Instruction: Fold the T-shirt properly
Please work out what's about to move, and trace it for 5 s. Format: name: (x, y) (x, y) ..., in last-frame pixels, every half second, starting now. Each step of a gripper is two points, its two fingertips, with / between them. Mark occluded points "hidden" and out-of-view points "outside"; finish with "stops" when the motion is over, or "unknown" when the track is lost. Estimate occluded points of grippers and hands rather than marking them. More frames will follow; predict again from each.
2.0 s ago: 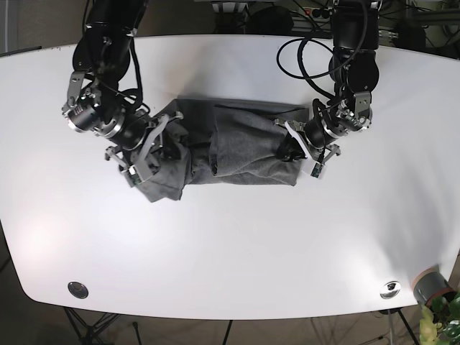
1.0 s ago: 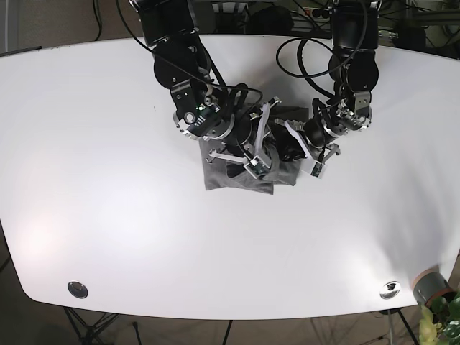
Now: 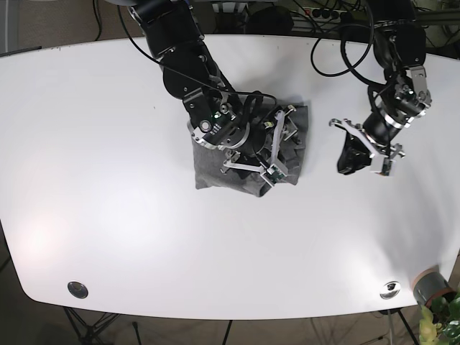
gray T-shirt: (249, 145) (250, 141) (250, 141) (250, 141) (251, 144) (249, 151) (248, 155) (248, 155) (246, 157) (252, 161) (277, 169)
robot's left gripper: (345, 174)/(342, 173) (378, 163)/(375, 162) (331, 157)/(328, 155) (268, 136)/(266, 134) (285, 132)/(283, 130) (291, 148)/(289, 146) (292, 135)/(290, 132) (293, 129)/(291, 127) (294, 168)/(292, 166) (304, 207)/(302, 205) (316, 210)/(303, 199)
robot's right gripper: (292, 146)/(266, 166) (287, 170)/(258, 184) (238, 175)/(221, 182) (202, 189)/(195, 191) (201, 182)/(195, 182) (193, 183)/(187, 184) (195, 201)/(188, 202) (199, 198)/(193, 198) (179, 176)/(173, 177) (212, 138)/(206, 140) (226, 133)/(220, 136)

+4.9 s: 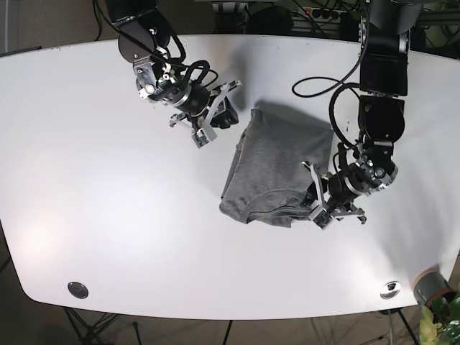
gray T-shirt: (277, 169) (277, 169) (301, 164) (362, 151) (423, 139) (450, 130) stops
olive green T-shirt: hidden hidden hidden hidden hidden hidden hidden hidden hidden (81, 253) (191, 180)
robot's left gripper: (313, 214)/(306, 208) (304, 206)/(277, 192) (274, 190)/(250, 175) (314, 179)/(291, 166) (419, 152)/(398, 142) outside/(444, 124) (445, 161)/(424, 148) (406, 186)/(381, 178) (362, 162)/(335, 156) (341, 81)/(311, 75) (340, 75)/(310, 70)
robot's right gripper: (233, 124)/(227, 127) (210, 138)/(203, 141) (204, 141)/(197, 144) (189, 153)/(182, 155) (189, 149)/(182, 151) (190, 138)/(183, 141) (178, 136)/(171, 139) (142, 149)/(135, 150) (122, 126)/(115, 127) (126, 71)/(120, 72) (128, 75)/(122, 76)

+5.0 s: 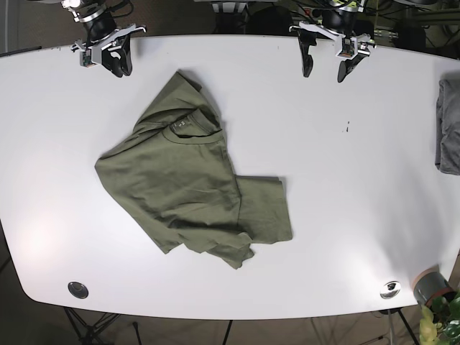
olive green T-shirt: (191, 180) (191, 180) (191, 180) (191, 180) (191, 180) (191, 180) (191, 180) (191, 180) (191, 180) (192, 183) (197, 192)
robot's left gripper: (340, 75)/(310, 70) (341, 98)/(311, 94) (343, 115)/(313, 110) (345, 122)/(316, 116) (344, 121)/(315, 116) (344, 120)/(315, 115) (344, 123)/(315, 118) (344, 123)/(315, 118) (344, 123)/(315, 118) (344, 125)/(315, 120) (345, 131)/(316, 126)
robot's right gripper: (128, 75)/(122, 76) (153, 92)/(147, 95) (198, 120)/(180, 132) (228, 127)/(212, 143) (229, 133)/(215, 148) (215, 144)/(200, 159) (214, 145)/(199, 160) (221, 139)/(205, 154) (218, 139)/(204, 152) (213, 156)/(211, 158) (201, 196)/(198, 199)

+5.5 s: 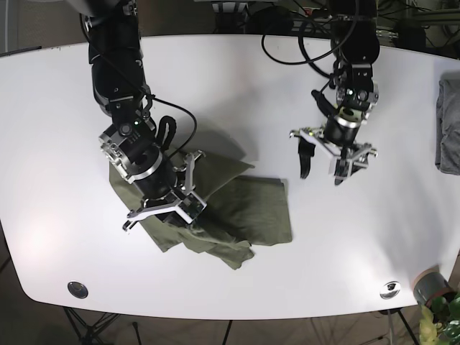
gray T-shirt: (451, 127) (451, 127) (451, 127) (443, 140) (429, 161) (415, 182) hidden hidden hidden hidden hidden
olive green T-shirt: (203, 203) (203, 203) (203, 203) (205, 204) (206, 204) (208, 204) (239, 239) (270, 273) (289, 294) (269, 249) (246, 199)
robot's left gripper: (335, 188)/(306, 182) (308, 210)/(281, 203) (303, 229)/(279, 225) (299, 235)/(275, 235) (276, 232)/(252, 232) (286, 236)/(286, 236) (327, 272)/(326, 272) (405, 330)/(405, 330) outside (429, 315)/(428, 315) (410, 235)/(410, 235)
robot's right gripper: (189, 223)/(186, 226) (187, 229)/(184, 231) (176, 229)/(173, 232) (180, 229)/(177, 232) (180, 230)/(177, 233) (156, 233)/(152, 235) (113, 270)/(109, 272) (88, 338)/(84, 339) outside (74, 264)/(71, 264) (87, 183)/(84, 183)

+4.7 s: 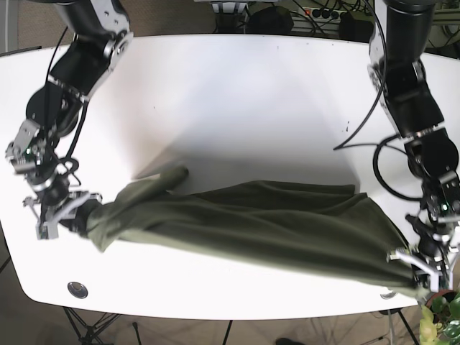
olive green T-shirt: (264, 227) (234, 180) (239, 154) (244, 143) (244, 143) (244, 143) (245, 144) (244, 149) (243, 180) (242, 227) (259, 281)
robot's left gripper: (420, 286)/(419, 286) (409, 206)/(408, 206) (409, 152)/(408, 152) (413, 146)/(412, 146) (412, 146)/(412, 146) (412, 146)/(411, 146) (412, 146)/(411, 146) (408, 161)/(407, 161) (405, 234)/(404, 234) (403, 306)/(402, 306) outside
robot's right gripper: (81, 227)/(78, 227) (96, 161)/(93, 161) (103, 122)/(101, 122) (115, 126)/(87, 126) (141, 151)/(115, 153) (153, 157)/(128, 160) (172, 152)/(149, 156) (153, 165)/(151, 166) (127, 226)/(124, 227) (110, 305)/(107, 305) outside

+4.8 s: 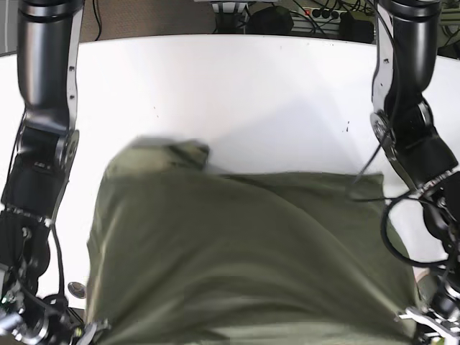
olive green T-shirt: (242, 256) (271, 306) (247, 297) (244, 240) (242, 202) (240, 178) (241, 164) (243, 157) stops
robot's left gripper: outside outside (441, 341)/(440, 341) (409, 251)/(408, 251) (405, 175)/(404, 174) (409, 128)/(409, 128) (414, 109)/(407, 107) (420, 115)/(399, 110) (433, 126)/(412, 122) (448, 137)/(427, 134) (456, 156)/(435, 155)
robot's right gripper: outside outside (65, 337)/(62, 338) (73, 230)/(70, 231) (88, 161)/(86, 161) (99, 122)/(97, 122) (104, 94)/(99, 94) (111, 107)/(82, 112) (112, 165)/(82, 171) (119, 199)/(94, 201) (133, 195)/(109, 195)

